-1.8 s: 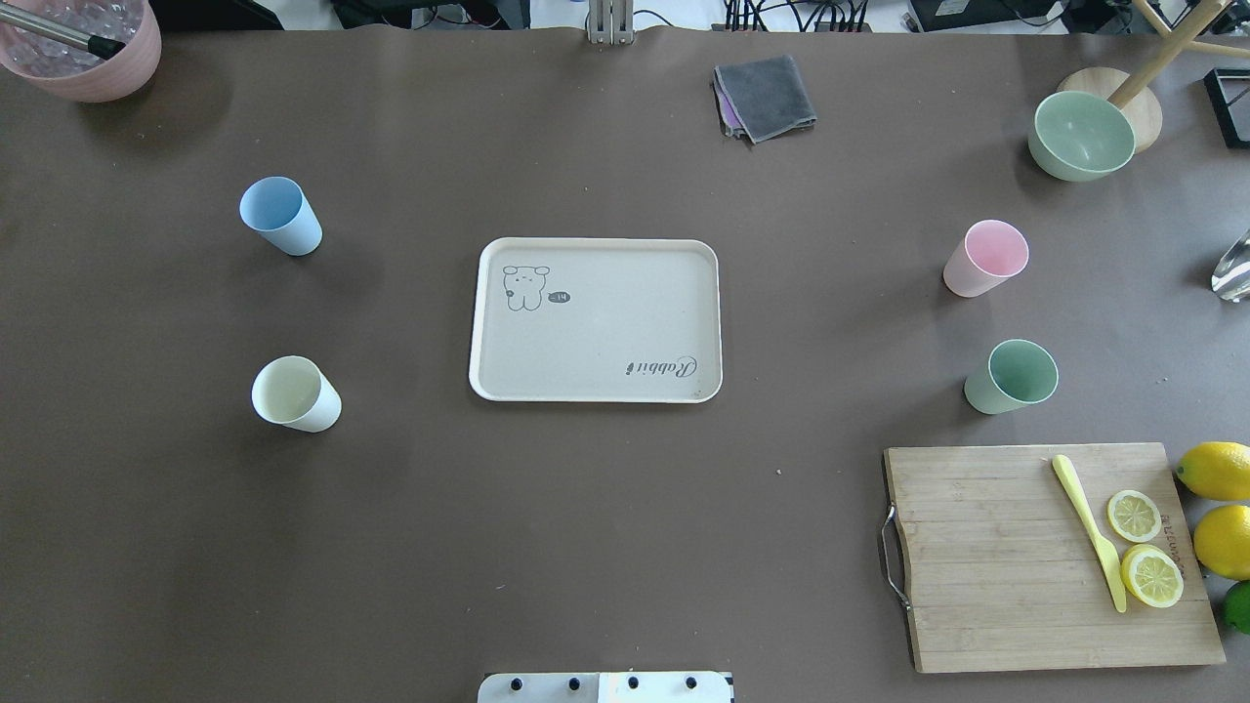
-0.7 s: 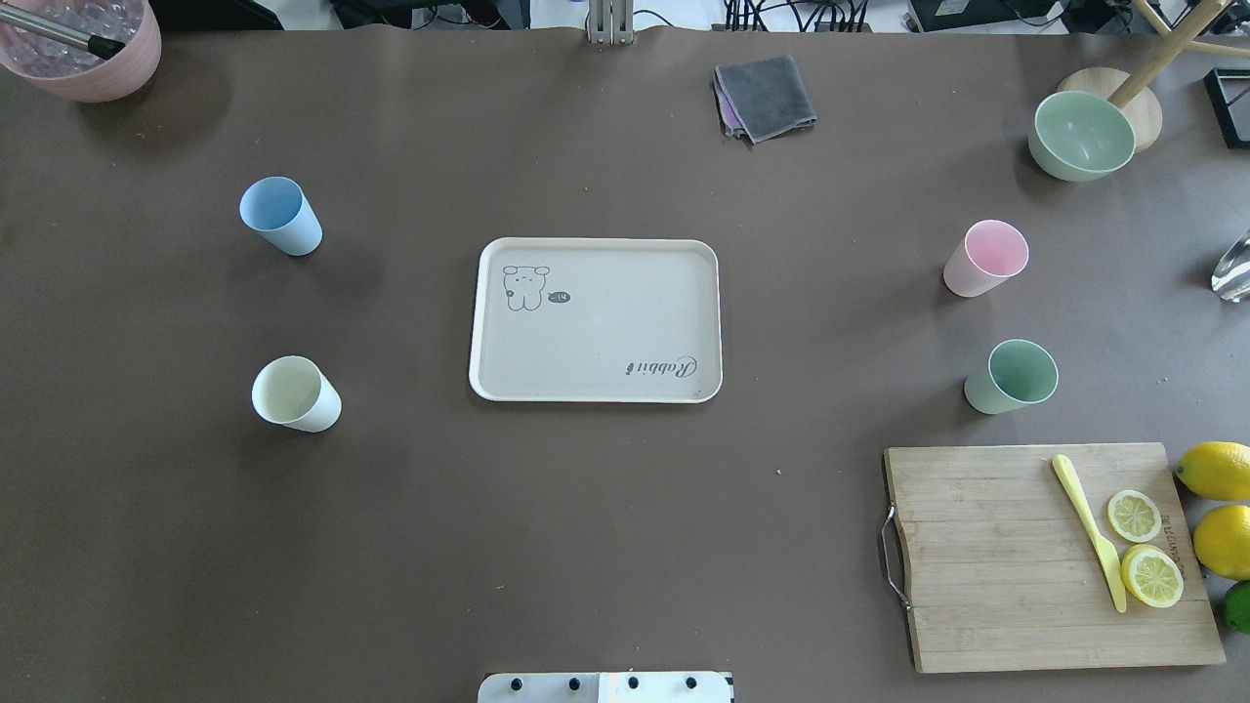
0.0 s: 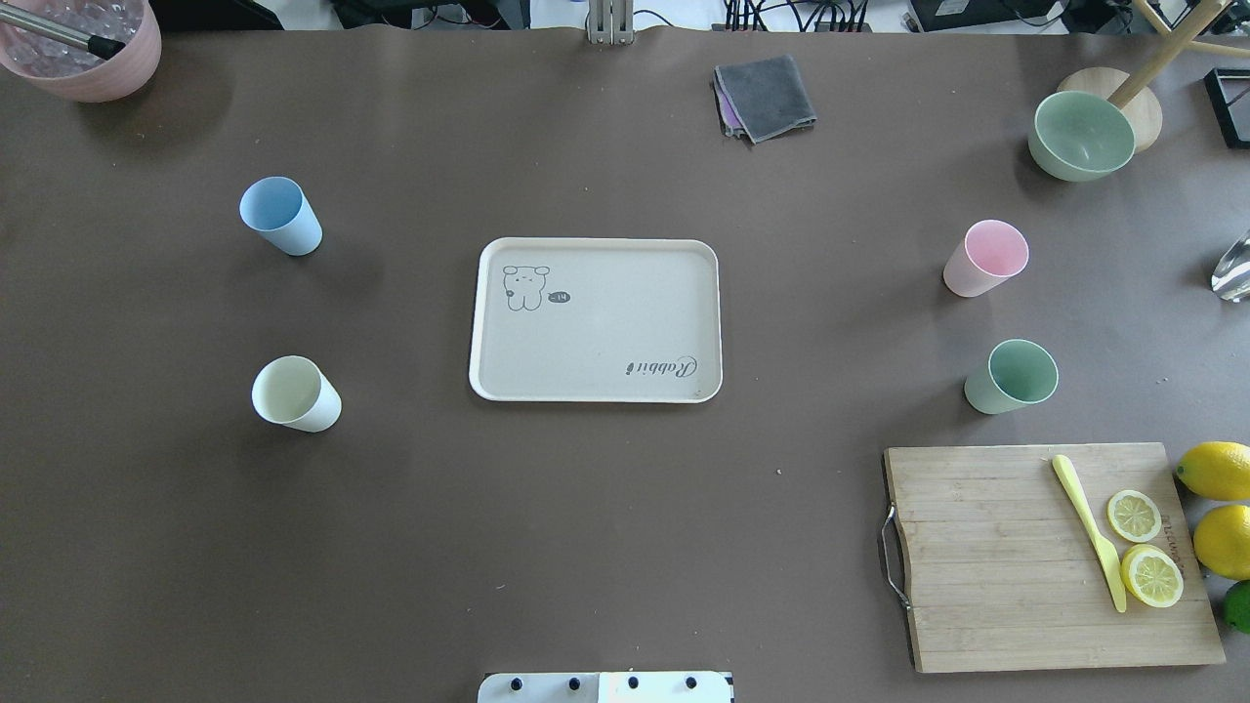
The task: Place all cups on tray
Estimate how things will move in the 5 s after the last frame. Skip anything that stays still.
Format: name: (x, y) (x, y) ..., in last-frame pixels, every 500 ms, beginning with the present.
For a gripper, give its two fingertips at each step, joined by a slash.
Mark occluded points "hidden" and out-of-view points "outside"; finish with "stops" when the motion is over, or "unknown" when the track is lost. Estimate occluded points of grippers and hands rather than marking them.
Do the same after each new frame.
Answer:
cream cup: (295, 392) (295, 392) (295, 392) (295, 392) (296, 393) (304, 394) (412, 351) (499, 327) (517, 340) stops
robot's left gripper: outside outside (26, 254)/(87, 261) (181, 346)/(246, 350) (234, 378)/(282, 382) (279, 390)/(281, 391) (371, 340)/(373, 340) (472, 319)/(474, 320) (488, 335)/(493, 336) (390, 277)/(460, 284) (92, 206)/(172, 233)
robot's right gripper: outside outside (1211, 206)/outside (1164, 222)/outside (1165, 225)/outside (1165, 226)/outside (1166, 226)/outside (1163, 229)/(1248, 235) (1156, 232)/(1241, 237) (1137, 219)/(1220, 223) (1073, 208)/(1149, 209)

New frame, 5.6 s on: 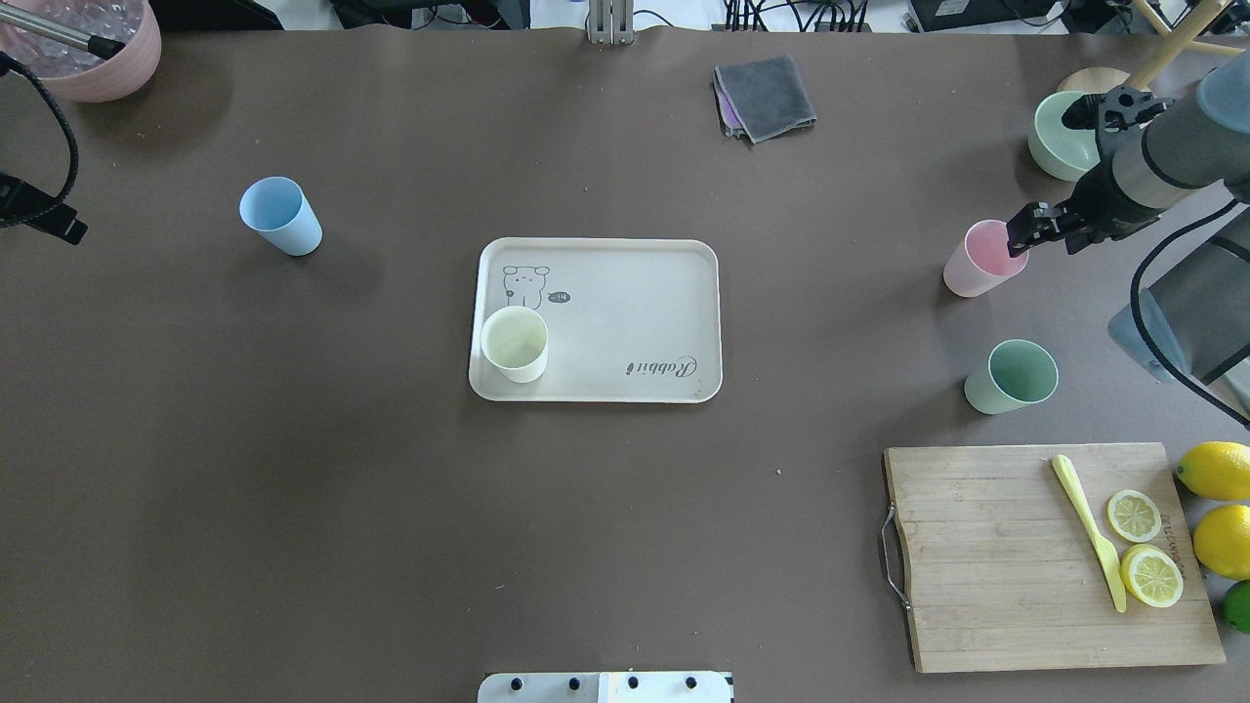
pink cup: (986, 258) (975, 254) (906, 229) (803, 221) (694, 249) (678, 261) stops
robot's left gripper: outside/(75, 233) outside/(75, 232) outside/(78, 232) (0, 201)/(80, 233) (2, 201)/(82, 232) (3, 201)/(83, 231) (47, 170)/(125, 198) (135, 142)/(206, 158) (217, 184)/(280, 194) (235, 204)/(281, 213) (275, 204)/(277, 204)
robot's right gripper: (1011, 249)/(1069, 246) (1009, 267)/(1023, 266) (963, 236)/(967, 236) (812, 229)/(815, 230) (708, 261)/(711, 262) (683, 261)/(708, 272) (718, 199)/(791, 225) (902, 193)/(986, 209) (1011, 221)/(1097, 227) (1035, 224)/(1122, 227) (1053, 223)/(1140, 224)

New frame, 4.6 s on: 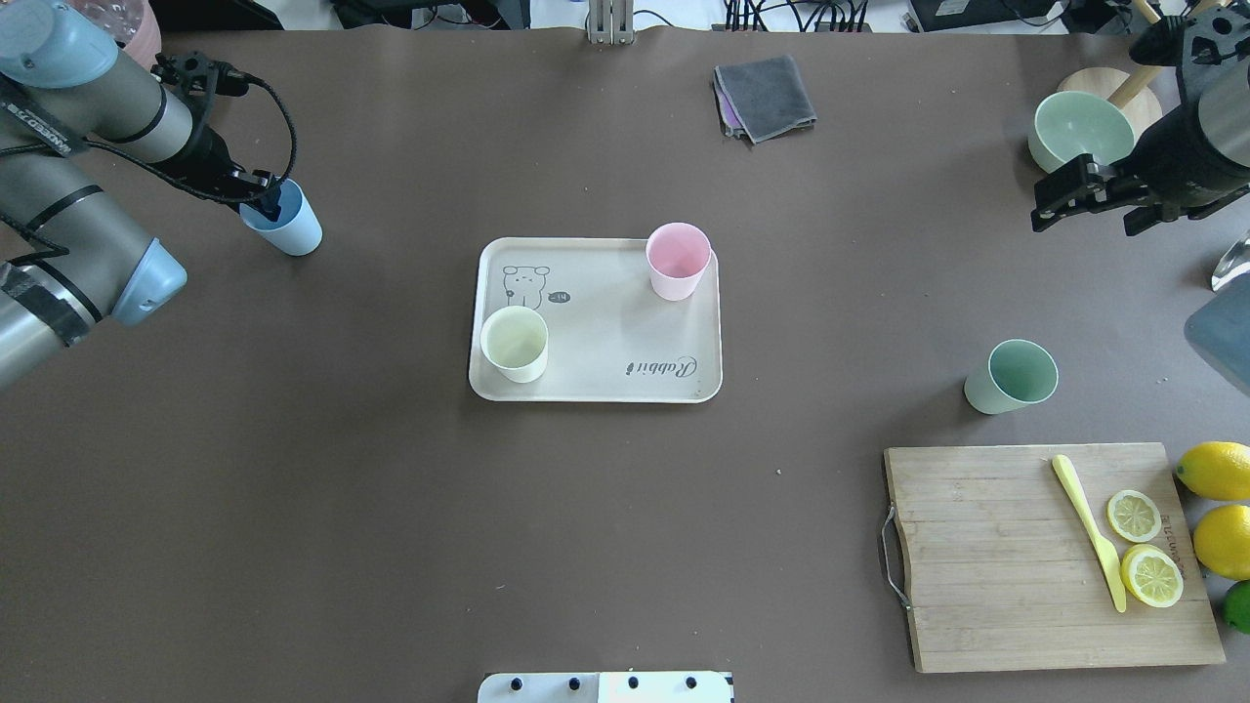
blue cup: (281, 215) (306, 201) (394, 224) (490, 252) (523, 264) stops
green cup: (1012, 377) (1012, 377) (1012, 377) (1012, 377) (1012, 377) (1012, 377) (1012, 377) (1012, 377) (1008, 377) (930, 350) (789, 324)
robot's left gripper: (243, 207)/(278, 214) (282, 200)/(284, 200) (384, 206)/(386, 206) (492, 258)/(494, 258) (497, 263)/(502, 264) (387, 210)/(451, 215) (185, 167)/(259, 186) (150, 168)/(223, 188) (151, 170)/(225, 190) stops
robot's right gripper: (1036, 224)/(1123, 227) (1065, 225)/(1152, 225) (1181, 259)/outside (1235, 288)/outside (1235, 289)/outside (1195, 286)/outside (1069, 332)/(1146, 335) (1019, 372)/(1087, 372) (1013, 383)/(1038, 382) (961, 350)/(963, 350) (809, 339)/(812, 339)

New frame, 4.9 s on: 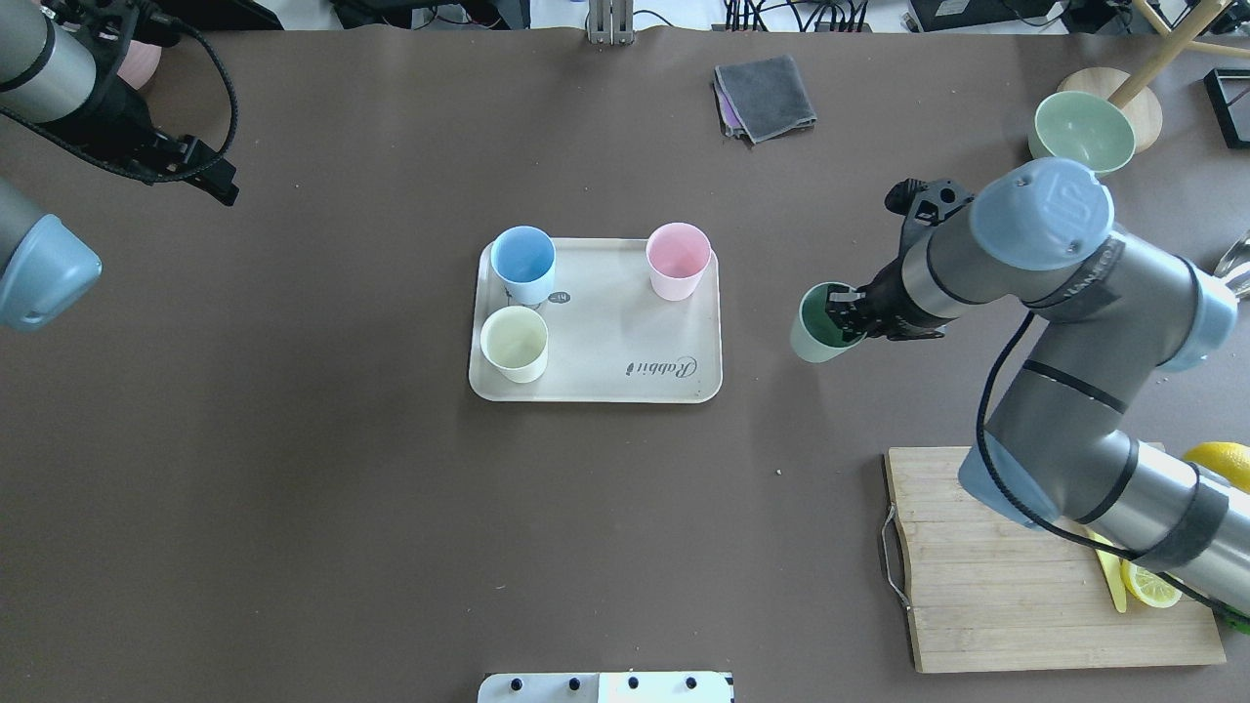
green cup: (826, 322) (685, 329) (651, 327) stops
robot's left gripper: (157, 176)/(230, 197) (159, 179)/(232, 199) (160, 179)/(233, 200) (157, 181)/(229, 201) (45, 189)/(120, 215) outside outside outside outside outside outside
robot's right gripper: (848, 334)/(851, 335) (704, 344)/(706, 345) (669, 332)/(681, 337) (682, 269)/(751, 290) (953, 195)/(1036, 196) outside outside outside stops

